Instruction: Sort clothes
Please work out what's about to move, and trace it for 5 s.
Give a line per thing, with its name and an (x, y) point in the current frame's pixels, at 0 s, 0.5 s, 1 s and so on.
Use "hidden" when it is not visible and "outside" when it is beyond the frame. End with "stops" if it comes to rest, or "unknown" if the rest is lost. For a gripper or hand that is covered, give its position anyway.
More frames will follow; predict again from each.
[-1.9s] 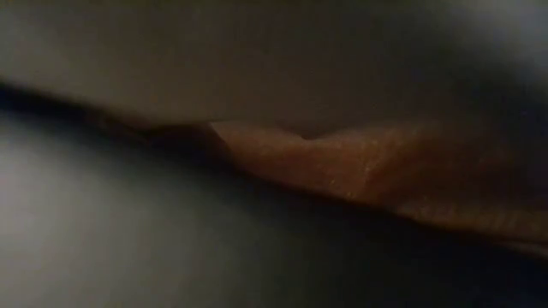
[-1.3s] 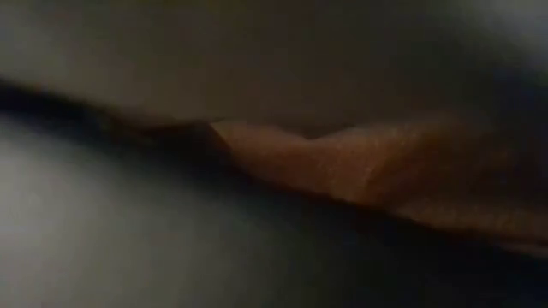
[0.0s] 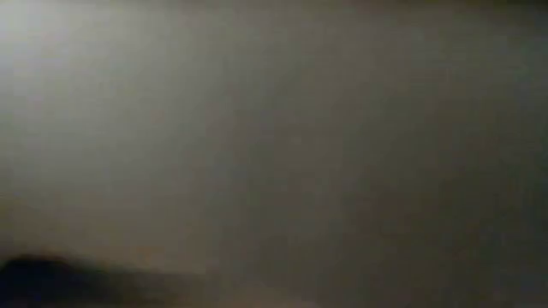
tan and dark teal jacket: (274, 154) (274, 154) (261, 128) (190, 104) (177, 114) (164, 123) (166, 131) (225, 136) (264, 142) (262, 146) (263, 147)

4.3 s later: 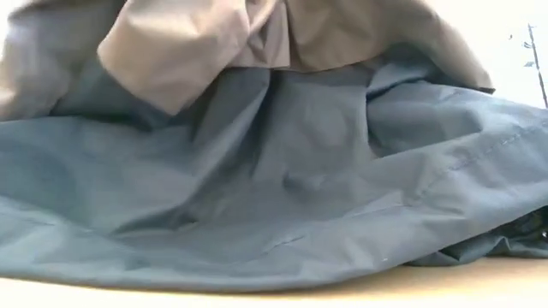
tan and dark teal jacket: (261, 145) (263, 147) (264, 147) (265, 148) (277, 142) (298, 105) (307, 96) (291, 146) (241, 120) (256, 121) (270, 147)

